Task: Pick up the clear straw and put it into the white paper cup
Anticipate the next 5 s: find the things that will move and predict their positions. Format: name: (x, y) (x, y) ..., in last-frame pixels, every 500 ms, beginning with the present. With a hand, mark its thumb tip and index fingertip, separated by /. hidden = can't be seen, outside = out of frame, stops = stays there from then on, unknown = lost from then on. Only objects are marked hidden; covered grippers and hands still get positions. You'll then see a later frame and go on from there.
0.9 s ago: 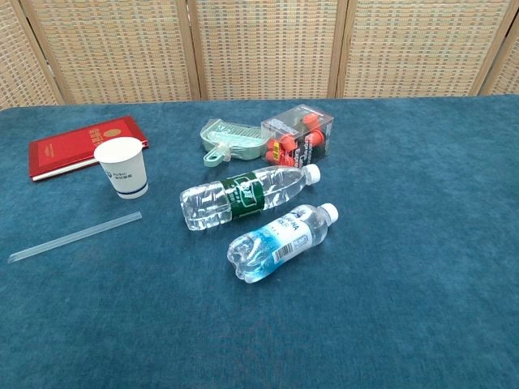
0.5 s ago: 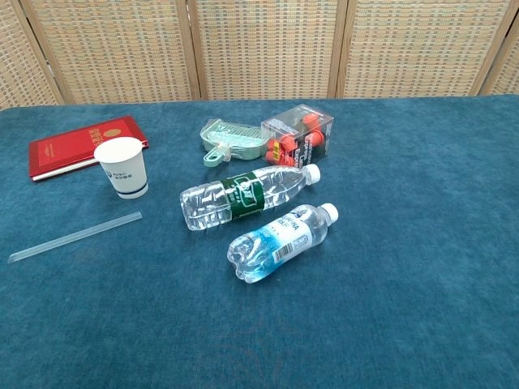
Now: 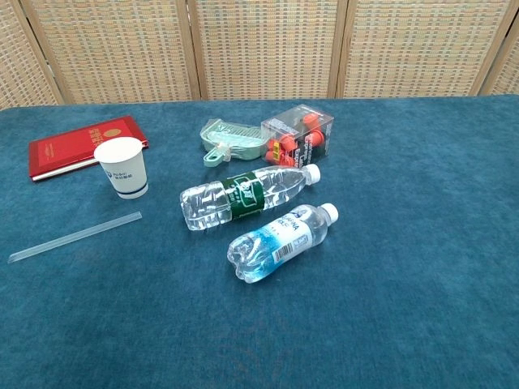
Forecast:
clear plastic straw: (76, 237) (76, 237) (77, 237) (78, 241) (75, 257) (76, 258) (77, 256) (77, 256) (77, 256) (74, 249) (66, 210)
five-fingered robot hand: outside (43, 196)/(102, 173) (72, 209)/(128, 189) (92, 229)/(149, 210) (94, 243)/(154, 214) (101, 249)/(130, 234) (114, 257)/(133, 246) (125, 264)/(141, 250) (127, 271)/(142, 255) (126, 260)/(133, 251) (115, 209)/(115, 199)

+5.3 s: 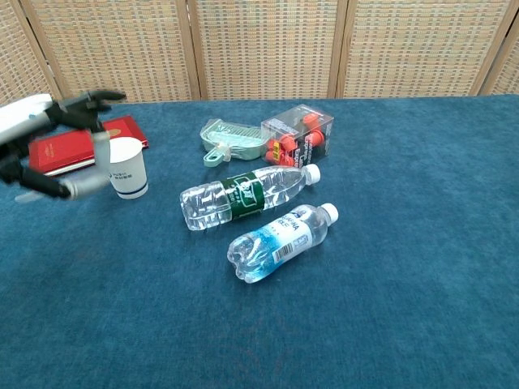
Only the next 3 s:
clear plastic straw: (62, 187) (70, 88) (96, 92) (108, 112) (121, 129) (140, 143) (138, 146)
five-fingered robot hand: (108, 178)/(104, 169) (85, 37)/(75, 29) (102, 40)/(92, 35) (111, 63)/(103, 59) (103, 74)/(92, 56) (87, 75)/(72, 32) (32, 75)/(10, 0)

